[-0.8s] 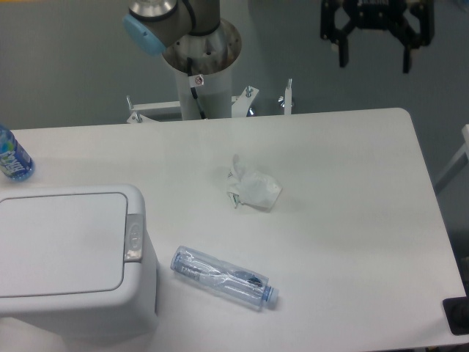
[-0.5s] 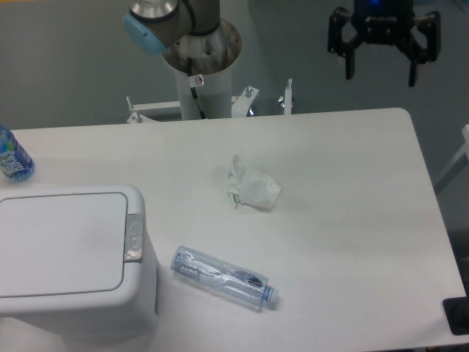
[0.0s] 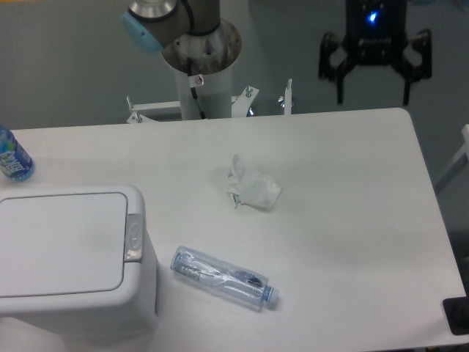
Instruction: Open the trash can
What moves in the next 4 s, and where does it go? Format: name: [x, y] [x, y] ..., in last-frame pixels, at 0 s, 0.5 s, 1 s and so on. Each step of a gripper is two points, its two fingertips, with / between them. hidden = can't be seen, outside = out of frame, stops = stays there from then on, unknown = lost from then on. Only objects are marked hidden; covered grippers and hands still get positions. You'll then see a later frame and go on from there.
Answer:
gripper: [407, 94]/[346, 93] [348, 155]/[289, 164] [250, 210]/[192, 212] [205, 241]/[146, 241] [196, 247]/[138, 246] [196, 250]/[139, 250] [196, 251]/[139, 251] [200, 251]/[140, 250] [316, 205]/[256, 212]

